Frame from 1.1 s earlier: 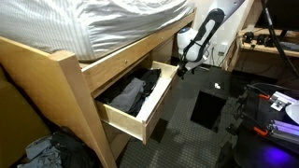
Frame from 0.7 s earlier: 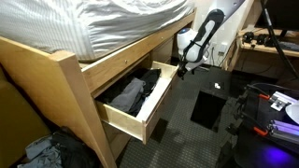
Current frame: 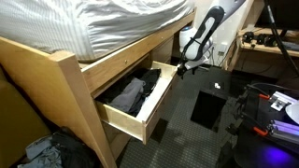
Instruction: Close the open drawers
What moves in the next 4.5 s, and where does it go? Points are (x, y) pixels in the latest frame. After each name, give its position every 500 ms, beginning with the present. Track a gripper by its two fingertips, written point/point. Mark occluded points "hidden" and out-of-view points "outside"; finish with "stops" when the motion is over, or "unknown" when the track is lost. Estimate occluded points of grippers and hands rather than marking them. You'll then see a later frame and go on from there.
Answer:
wooden drawer: (137, 97) (137, 97) (137, 97) (137, 97) (136, 97) (133, 96) (131, 95) (126, 93) (122, 91) (121, 91)
gripper: (193, 74)/(182, 79) (196, 67)/(183, 68) (196, 71)/(183, 70) (196, 77)/(183, 74) (189, 76)/(177, 73) (185, 76)/(174, 73) (183, 76)/(173, 73) (168, 73)/(158, 70) (161, 69)/(150, 68) (171, 74)/(160, 76)

